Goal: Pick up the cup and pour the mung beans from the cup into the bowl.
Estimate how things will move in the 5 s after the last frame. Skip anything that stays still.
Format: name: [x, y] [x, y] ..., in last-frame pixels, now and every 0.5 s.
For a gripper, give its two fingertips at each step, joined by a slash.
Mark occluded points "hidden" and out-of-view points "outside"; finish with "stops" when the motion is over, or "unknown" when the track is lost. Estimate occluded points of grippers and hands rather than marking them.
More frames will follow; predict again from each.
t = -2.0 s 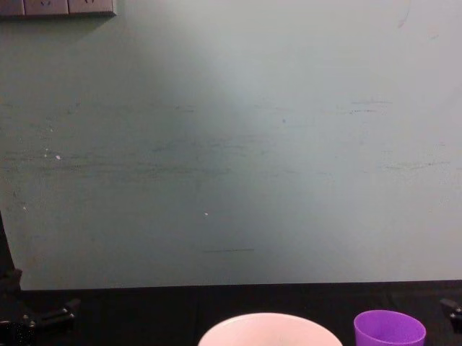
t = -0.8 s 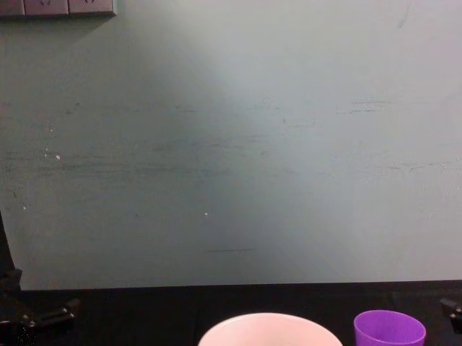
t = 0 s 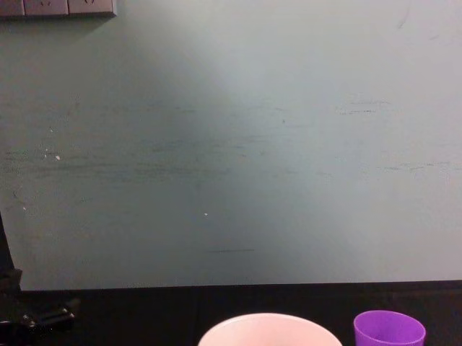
purple plastic cup: [389, 335] [389, 335] [389, 335] [389, 335] [388, 335] [387, 334] [384, 334] [394, 328] [422, 287] [432, 214] [441, 204]
right gripper: outside outside outside [383, 345]/[430, 332] [365, 345]/[414, 325] [362, 345]/[409, 324] [363, 345]/[403, 325] [375, 332]/[414, 309] [401, 271]/[437, 257] [416, 192]/[448, 185] [427, 180]/[458, 174]

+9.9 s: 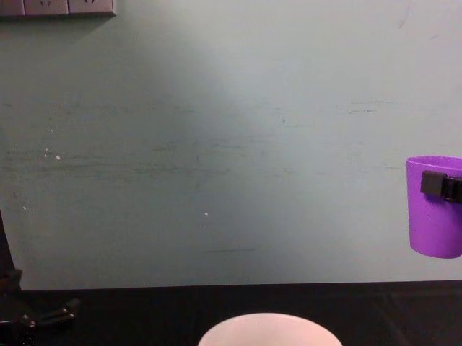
purple plastic cup: [439, 206] [439, 206] [425, 210] [379, 225] [366, 252] [349, 251] [336, 252] [332, 256] [329, 259] [325, 268] [322, 276]
mung beans: hidden hidden hidden hidden hidden hidden [346, 260] [337, 266] [334, 268] [329, 278] [320, 291]
right gripper: [424, 182]/[455, 177] [424, 182]/[455, 177] [407, 190]/[440, 183] [357, 210]/[393, 197] [341, 247]/[374, 221] [327, 265]/[351, 221] [317, 279]/[332, 220] [315, 286]/[321, 223] [315, 289]/[316, 227] [315, 295]/[311, 236] [315, 302]/[302, 247]

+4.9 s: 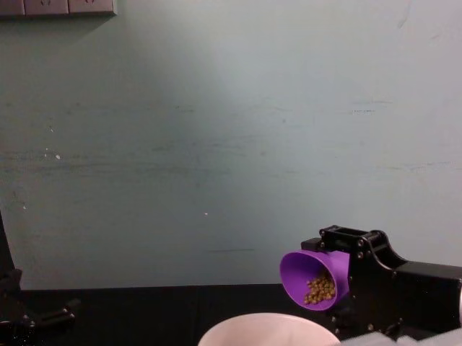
purple plastic cup: [322, 277] [320, 273] [318, 268] [318, 260] [332, 245] [381, 225] [408, 259] [405, 288] [398, 312] [392, 332] [394, 333]
mung beans: [321, 289] [314, 297] [303, 310] hidden hidden hidden hidden hidden hidden hidden hidden
right gripper: [315, 302]/[303, 246] [315, 300]/[298, 250] [314, 297]/[292, 253] [313, 289]/[287, 253] [325, 277]/[306, 229] [361, 249]/[380, 195] [387, 254]/[424, 230] [387, 282]/[425, 263] [380, 314]/[416, 291] [374, 340]/[410, 313] [372, 343]/[412, 315]

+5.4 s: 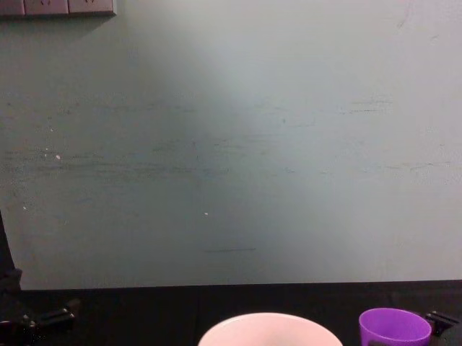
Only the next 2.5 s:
right gripper: [371, 345]/[413, 316] [371, 345]/[409, 314] [410, 233]/[453, 219] outside outside outside

